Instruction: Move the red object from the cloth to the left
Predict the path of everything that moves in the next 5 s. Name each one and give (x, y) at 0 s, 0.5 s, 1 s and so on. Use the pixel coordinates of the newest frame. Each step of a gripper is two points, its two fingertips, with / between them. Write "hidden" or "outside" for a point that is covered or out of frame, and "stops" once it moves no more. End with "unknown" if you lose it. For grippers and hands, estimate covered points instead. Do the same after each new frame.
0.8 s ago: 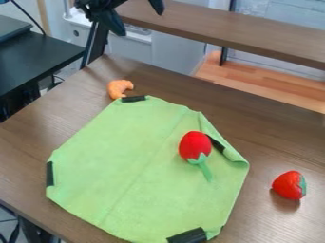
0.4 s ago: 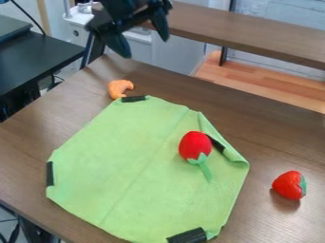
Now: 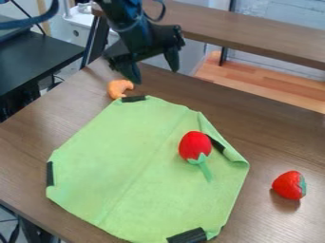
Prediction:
red plush tomato with green stem: (196, 150) (196, 150) (196, 150) (199, 149) (198, 145) (201, 121) (180, 99) (122, 76) (84, 77) (58, 86) (59, 100)
black robot gripper: (139, 83)/(175, 71) (151, 109)/(187, 101) (166, 132)/(201, 125) (179, 146)/(213, 141) (183, 146)/(211, 138) (185, 125)/(212, 114) (163, 103)/(189, 90) (106, 81)/(131, 68) (68, 82)/(94, 71) (41, 91)/(70, 81) (44, 102)/(72, 94)

